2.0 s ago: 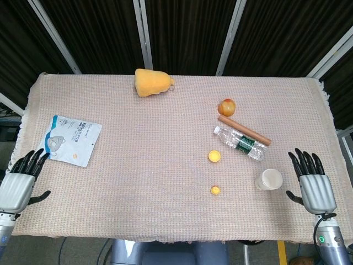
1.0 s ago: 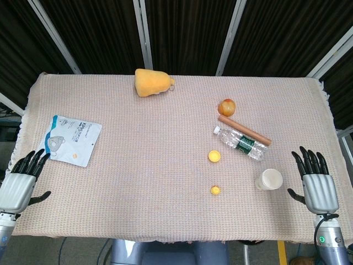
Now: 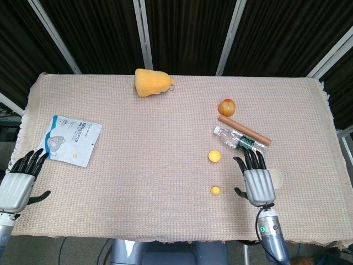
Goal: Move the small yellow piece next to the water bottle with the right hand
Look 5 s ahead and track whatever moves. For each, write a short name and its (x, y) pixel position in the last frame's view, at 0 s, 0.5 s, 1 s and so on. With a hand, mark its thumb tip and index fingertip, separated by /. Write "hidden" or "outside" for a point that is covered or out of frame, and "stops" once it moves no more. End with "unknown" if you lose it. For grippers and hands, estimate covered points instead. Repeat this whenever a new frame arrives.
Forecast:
small yellow piece: (215, 190) (215, 190) (215, 190) (215, 190) (215, 190) (215, 190) (215, 190) (215, 189) (210, 180) (201, 169) (199, 162)
right hand: (235, 188)/(233, 157) (228, 192)/(227, 168) (223, 194)/(221, 173) (219, 196)/(218, 178) (216, 197)/(216, 181) (216, 197)/(216, 183) (216, 196)/(216, 185) (216, 194)/(216, 184) (212, 185)/(211, 175) (203, 174)/(202, 165) (201, 167)/(199, 157)

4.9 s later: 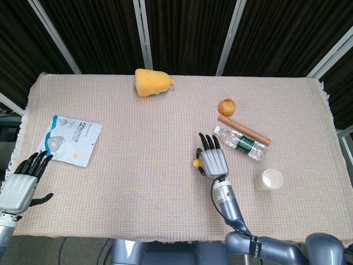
small yellow piece: (197, 163) (205, 158) (207, 157) (210, 156) (213, 153) (216, 152) (220, 149) stops
round yellow cap: hidden hidden (215, 156) (215, 156) (216, 153) (217, 151) stops
right hand: (199, 168)/(197, 158) (207, 163)/(205, 153) (209, 162)/(208, 152) (212, 160)/(211, 150) (215, 158)/(214, 148) (217, 157)/(217, 147) (221, 154)/(220, 144) (221, 153)/(220, 143) (222, 152)/(221, 143) (224, 153)/(223, 144) (224, 154)/(223, 145)

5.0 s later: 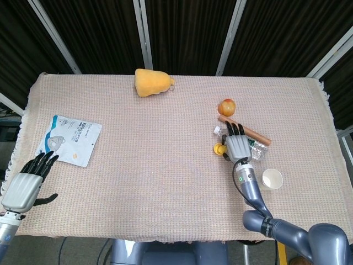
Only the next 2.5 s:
right hand: (224, 154)/(223, 145) (222, 154)/(221, 145) (221, 154)/(220, 144) (221, 154)/(219, 142) (223, 153)/(220, 139) (236, 159)/(229, 130)

